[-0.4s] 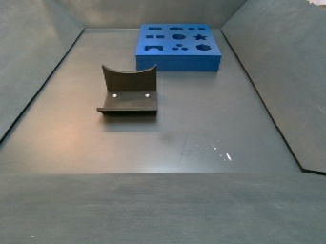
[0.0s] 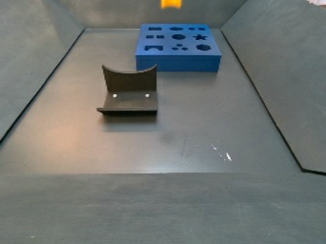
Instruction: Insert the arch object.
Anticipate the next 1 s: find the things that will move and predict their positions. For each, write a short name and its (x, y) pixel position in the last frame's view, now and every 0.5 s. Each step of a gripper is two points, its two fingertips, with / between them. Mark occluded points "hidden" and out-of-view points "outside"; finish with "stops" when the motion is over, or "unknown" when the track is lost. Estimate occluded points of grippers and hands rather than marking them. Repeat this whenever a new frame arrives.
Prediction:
yellow arch peg: (171, 2) (159, 16) (153, 29)
robot gripper: outside (147, 13)/(171, 13) (142, 26)/(165, 26)

